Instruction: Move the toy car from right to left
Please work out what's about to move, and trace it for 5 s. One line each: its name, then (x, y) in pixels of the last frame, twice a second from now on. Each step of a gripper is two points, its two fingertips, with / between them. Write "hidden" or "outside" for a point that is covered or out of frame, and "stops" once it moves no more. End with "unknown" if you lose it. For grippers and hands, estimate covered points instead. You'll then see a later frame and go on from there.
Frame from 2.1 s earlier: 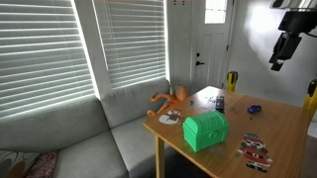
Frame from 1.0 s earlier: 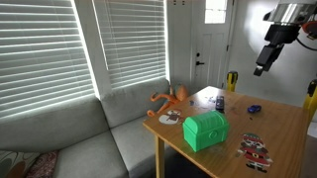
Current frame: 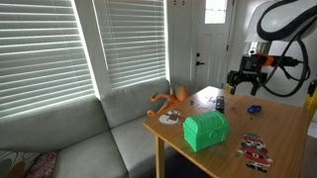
blue toy car: (255, 109) (255, 109) (255, 109) (255, 109) (255, 109) (254, 109) (253, 108) (256, 104) (259, 102) (262, 104) (261, 106)
gripper: (252, 95)/(233, 94) (253, 96)/(233, 94) (254, 97)/(233, 92) (259, 101)/(238, 95) (266, 106)/(245, 100) (265, 109)/(247, 104) (257, 110)/(249, 107) (258, 107)/(250, 104) (264, 103)/(256, 101) (265, 105)/(258, 104) (266, 107)/(258, 106)

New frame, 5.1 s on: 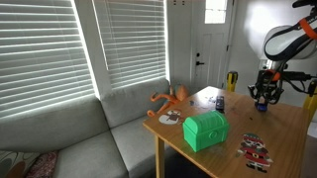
blue toy car: (261, 106) (260, 106) (257, 108) (250, 110) (243, 112) (238, 114) (235, 114) (242, 108) (251, 98) (252, 94) (247, 98)
gripper: (265, 107)/(257, 106) (264, 108)/(256, 107) (261, 109)/(253, 108) (253, 111)/(245, 109) (246, 113)/(238, 111) (241, 116)/(233, 113) (238, 117)/(231, 114) (242, 111)/(235, 108) (256, 98)/(249, 96) (255, 93)/(248, 92) (249, 100)/(243, 99)

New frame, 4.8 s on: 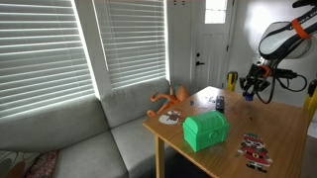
blue toy car: (248, 96) (245, 100) (241, 103) (240, 108) (232, 111) (234, 107) (237, 102) (240, 98) (249, 98) (249, 101) (247, 104)
gripper: (251, 97)/(244, 96) (248, 101)/(241, 99) (244, 104)/(237, 103) (243, 109)/(236, 107) (236, 112)/(228, 110) (232, 114)/(224, 112) (231, 113)/(224, 111) (243, 98)/(236, 96) (253, 98)/(246, 96) (252, 104)/(245, 103) (249, 106)/(242, 105)

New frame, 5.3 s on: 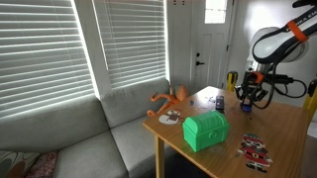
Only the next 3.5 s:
blue toy car: (246, 107) (243, 110) (240, 113) (240, 116) stops
gripper: (249, 108)/(242, 107) (246, 111)/(238, 110) (244, 114)/(236, 113) (245, 118)/(235, 117) (252, 119)/(231, 116) (252, 110)/(230, 107) (267, 96)/(244, 98) (275, 82)/(255, 87)

